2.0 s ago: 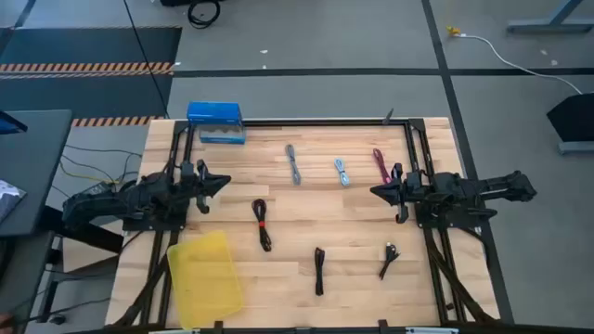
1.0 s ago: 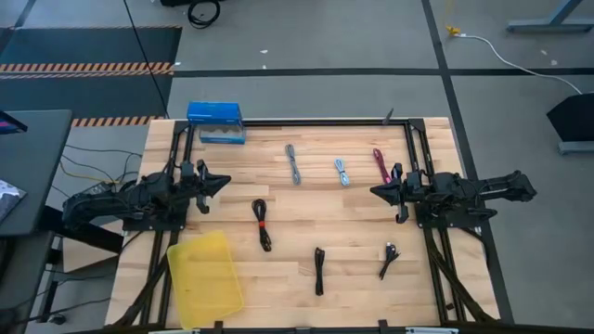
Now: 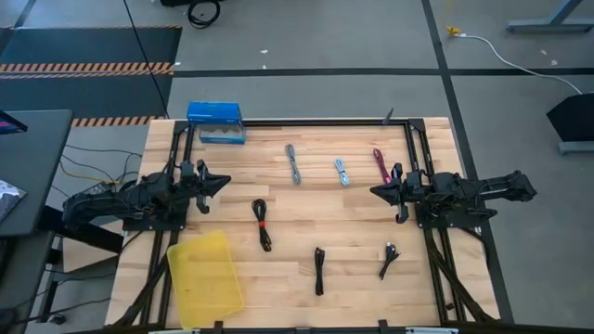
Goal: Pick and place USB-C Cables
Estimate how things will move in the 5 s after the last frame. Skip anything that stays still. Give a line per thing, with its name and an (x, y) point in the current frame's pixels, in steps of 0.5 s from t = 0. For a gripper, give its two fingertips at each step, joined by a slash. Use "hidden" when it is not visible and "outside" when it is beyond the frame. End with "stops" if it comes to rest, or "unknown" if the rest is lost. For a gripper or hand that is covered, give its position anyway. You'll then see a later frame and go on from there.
robot's left gripper: (231, 178)/(231, 179) (230, 177)/(230, 178) (200, 159)/(200, 160) (187, 148)/(186, 149) (203, 120)/(203, 121) (218, 90)/(219, 91) (237, 88)/(237, 90) (263, 108)/(263, 109) (262, 121)/(263, 123) (251, 135)/(252, 136) (246, 147)/(247, 148)
robot's right gripper: (370, 189)/(370, 188) (370, 189)/(370, 188) (370, 189)/(370, 188) (372, 187)/(372, 186) (438, 128)/(437, 127) (399, 100)/(399, 99) (336, 73)/(336, 73) (329, 64)/(329, 63) (311, 123)/(313, 120) (341, 162)/(353, 151) (353, 174)/(366, 164)

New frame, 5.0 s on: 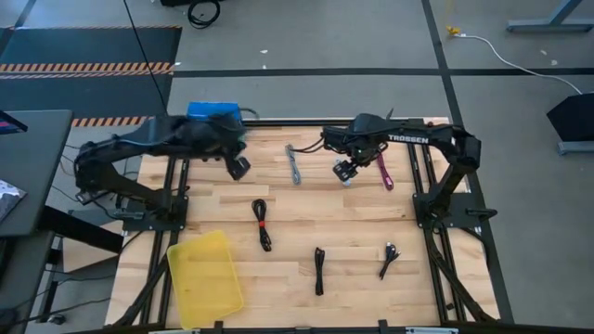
maroon coiled cable: (383, 170) (383, 170) (383, 170) (383, 170) (382, 171) hidden (336, 122) (317, 121) (284, 128) (282, 130) (264, 146)
robot's left gripper: (246, 147)/(247, 148) (253, 173)/(254, 174) (261, 172)/(262, 173) (263, 177)/(264, 178) (265, 178)/(266, 179) (267, 175)/(268, 176) (273, 150)/(274, 151) (287, 123)/(288, 126) (290, 124)/(292, 132) (290, 128)/(291, 129) (269, 145)/(270, 146)
robot's right gripper: (353, 174)/(366, 164) (367, 184)/(380, 174) (376, 188)/(389, 180) (381, 188)/(393, 181) (382, 189)/(389, 184) (378, 187)/(380, 186) (351, 160)/(352, 159) (320, 143)/(320, 141) (285, 156)/(285, 155) (284, 158)/(284, 156) (289, 164)/(290, 160)

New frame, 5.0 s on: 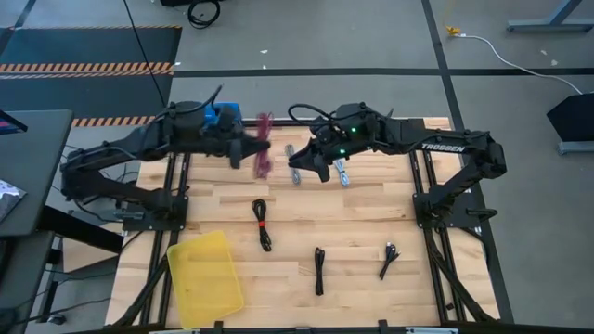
maroon coiled cable: (264, 146) (213, 208) (193, 230) (199, 240) (195, 260) (198, 269) (205, 273) (213, 276) stops
robot's left gripper: (269, 145)/(270, 146) (221, 209)/(221, 210) (198, 233)/(199, 235) (205, 243)/(205, 245) (202, 258)/(203, 259) (193, 272)/(194, 273) (200, 277)/(203, 278) (203, 274)/(218, 278) (266, 214)/(274, 218) (285, 182)/(288, 191) (286, 185)/(289, 194)
robot's right gripper: (289, 164)/(290, 160) (302, 166)/(304, 162) (304, 166)/(305, 162) (305, 170)/(306, 166) (310, 178)/(311, 174) (311, 180)/(313, 177) (311, 179)/(313, 177) (315, 183)/(317, 181) (339, 174)/(344, 169) (337, 175)/(345, 171) (341, 178)/(349, 175)

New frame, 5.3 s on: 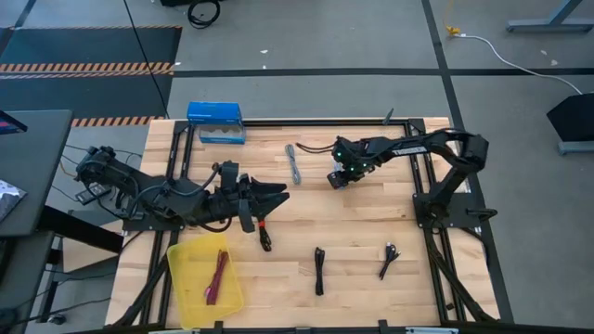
white coiled cable: (342, 172) (332, 172) (312, 166) (295, 147) (294, 155) (292, 163) (292, 165) (283, 191) (249, 235) (212, 271) (213, 280)
robot's left gripper: (286, 186)/(289, 194) (286, 187)/(289, 195) (280, 185)/(287, 191) (280, 170)/(288, 173) (291, 159)/(298, 163) (285, 156)/(295, 161) (289, 157)/(294, 159) (292, 177)/(293, 177) (246, 243)/(246, 244) (209, 272)/(210, 274) (206, 281)/(208, 285)
robot's right gripper: (338, 185)/(345, 181) (339, 183)/(340, 182) (320, 179)/(321, 178) (301, 165)/(301, 164) (299, 176)/(299, 176) (299, 182)/(299, 182) (300, 183)/(300, 183) (301, 188)/(301, 185) (310, 200)/(310, 197) stops

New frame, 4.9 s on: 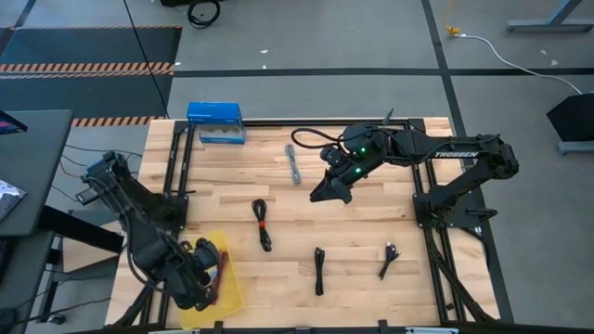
white coiled cable: (212, 277) (221, 283) (230, 282) stops
small black coiled cable: (389, 260) (389, 260) (389, 260) (389, 260) (389, 260) (389, 260) (389, 260) (389, 260) (383, 257) (356, 254) (318, 224)
robot's left gripper: (206, 282)/(207, 284) (204, 280)/(210, 290) (260, 257)/(266, 265) (294, 228)/(298, 236) (295, 222)/(299, 230) (295, 222)/(299, 231) (294, 222)/(299, 231) (295, 217)/(300, 225) (295, 217)/(300, 225) (295, 217)/(300, 225) (301, 214)/(303, 225)
robot's right gripper: (311, 201)/(311, 197) (311, 202)/(311, 198) (333, 209)/(337, 205) (368, 245)/(369, 238) (393, 265)/(388, 257) (391, 267)/(384, 257) (395, 267)/(388, 258) (392, 267)/(387, 260) (387, 261)/(386, 259) (362, 258)/(361, 256) (321, 227)/(321, 226)

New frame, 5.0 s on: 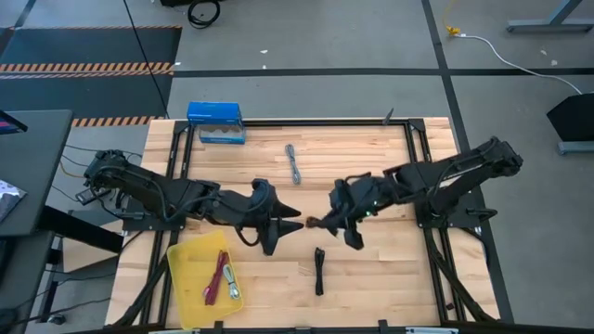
small black coiled cable: (318, 224) (312, 211) (312, 208) (312, 210) (299, 234) (266, 249) (233, 265) (200, 280) (208, 281) (214, 281) (215, 281)
robot's left gripper: (301, 214)/(303, 225) (304, 208)/(306, 221) (304, 200)/(307, 212) (305, 202)/(305, 203) (291, 224)/(292, 225) (269, 253)/(269, 254) (201, 288)/(201, 289) (196, 286)/(196, 287) (199, 278)/(203, 290) (234, 272)/(240, 283) (276, 244)/(281, 252)
robot's right gripper: (321, 227)/(321, 226) (313, 216)/(313, 214) (313, 215)/(313, 213) (313, 218)/(312, 215) (317, 226)/(316, 220) (319, 233)/(317, 225) (319, 233)/(317, 225) (319, 232)/(317, 225) (319, 232)/(317, 225) (317, 232)/(316, 225) (323, 228)/(323, 221)

